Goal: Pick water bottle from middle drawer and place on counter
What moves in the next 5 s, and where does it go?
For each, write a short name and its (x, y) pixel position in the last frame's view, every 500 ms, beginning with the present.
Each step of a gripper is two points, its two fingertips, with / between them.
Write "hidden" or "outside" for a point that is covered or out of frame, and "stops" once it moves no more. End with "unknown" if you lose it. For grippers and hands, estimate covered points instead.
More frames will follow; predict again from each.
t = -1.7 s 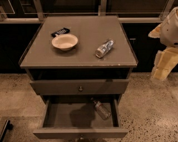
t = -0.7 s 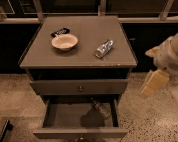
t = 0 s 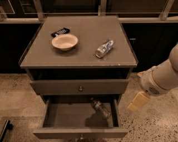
robot gripper with yellow fingers: (130, 110)/(138, 74) (122, 121)/(135, 85) (115, 129)/(132, 96) (109, 134)/(129, 106) (105, 136)/(126, 113) (104, 130)/(126, 111) (102, 127)/(125, 110) (97, 124)/(118, 107) (93, 121)/(114, 105) (93, 119)/(114, 103) (92, 115)/(112, 100)

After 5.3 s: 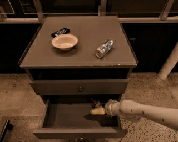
clear plastic water bottle: (101, 109) (101, 109) (101, 109) (101, 109) (101, 109) (101, 109) (101, 109) (102, 111) (106, 113) (108, 115) (106, 116)
robot gripper with yellow fingers: (91, 112)/(110, 100) (90, 112)/(108, 100) (90, 112)/(107, 100) (91, 112)/(105, 102) (94, 109)/(102, 103) (95, 109)/(102, 104) (95, 109)/(102, 104) (96, 109)/(103, 104) (100, 112)/(107, 106) (102, 115)/(108, 108) (100, 117)/(106, 109)

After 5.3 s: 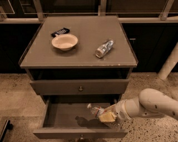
clear plastic water bottle: (105, 117) (102, 115) (99, 113) (98, 105) (100, 85) (102, 66) (96, 46) (93, 43) (88, 34) (85, 24) (85, 21)
robot gripper with yellow fingers: (99, 118)/(105, 110) (96, 117)/(102, 106) (93, 116)/(99, 103) (92, 109)/(97, 94) (94, 91)/(97, 74) (97, 74)/(97, 53) (91, 54)/(90, 34) (88, 52)/(88, 31) (85, 43)/(83, 24) (83, 32)/(80, 15) (84, 28)/(80, 13)

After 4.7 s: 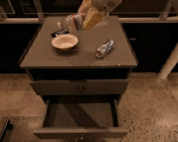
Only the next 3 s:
clear plastic water bottle: (84, 21) (86, 21) (86, 26) (87, 33) (88, 36) (88, 37) (89, 39)
robot gripper with yellow fingers: (83, 28)/(79, 12) (84, 27)/(80, 13) (85, 32)/(82, 18) (85, 38)/(84, 25) (86, 41)/(85, 29) (86, 43)/(85, 30) (86, 44)/(85, 32)

